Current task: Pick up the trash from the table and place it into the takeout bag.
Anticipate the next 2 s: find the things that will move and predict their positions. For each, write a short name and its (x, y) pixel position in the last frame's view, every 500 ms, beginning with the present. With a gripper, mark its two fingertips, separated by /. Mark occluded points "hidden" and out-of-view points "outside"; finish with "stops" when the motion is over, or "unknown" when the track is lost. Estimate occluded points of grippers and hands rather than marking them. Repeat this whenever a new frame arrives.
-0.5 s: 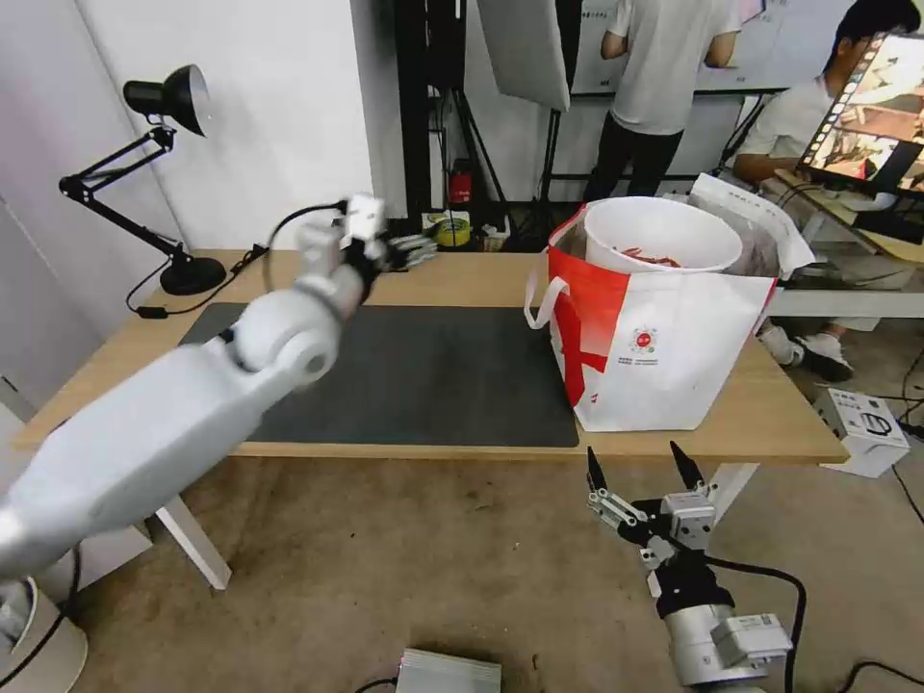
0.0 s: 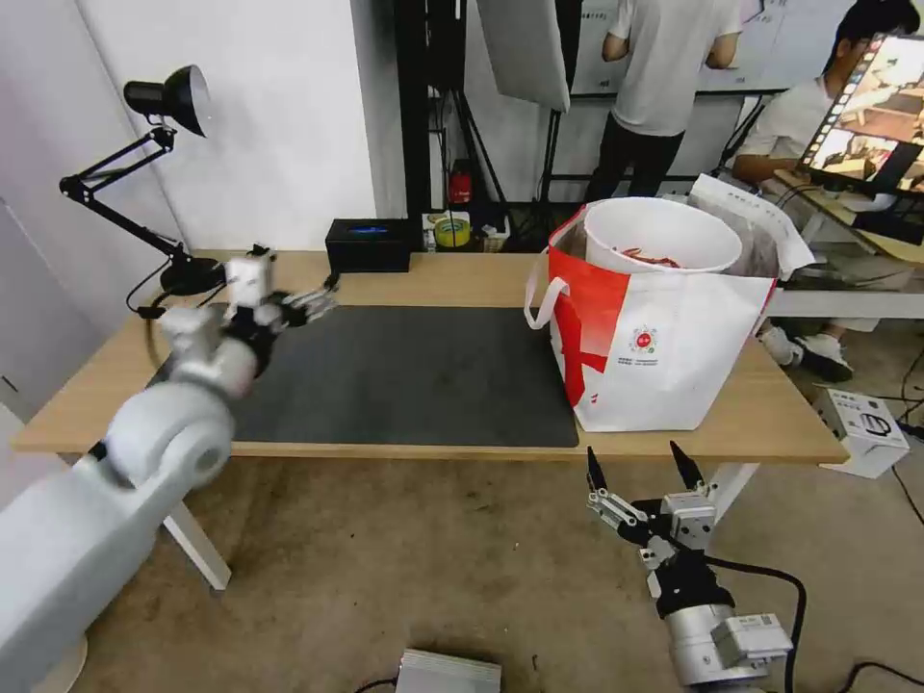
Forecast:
robot's left gripper: (274, 256)/(342, 268) (216, 301)/(292, 306) (229, 379)/(304, 381) (224, 413)/(303, 417) (222, 414)/(301, 419)

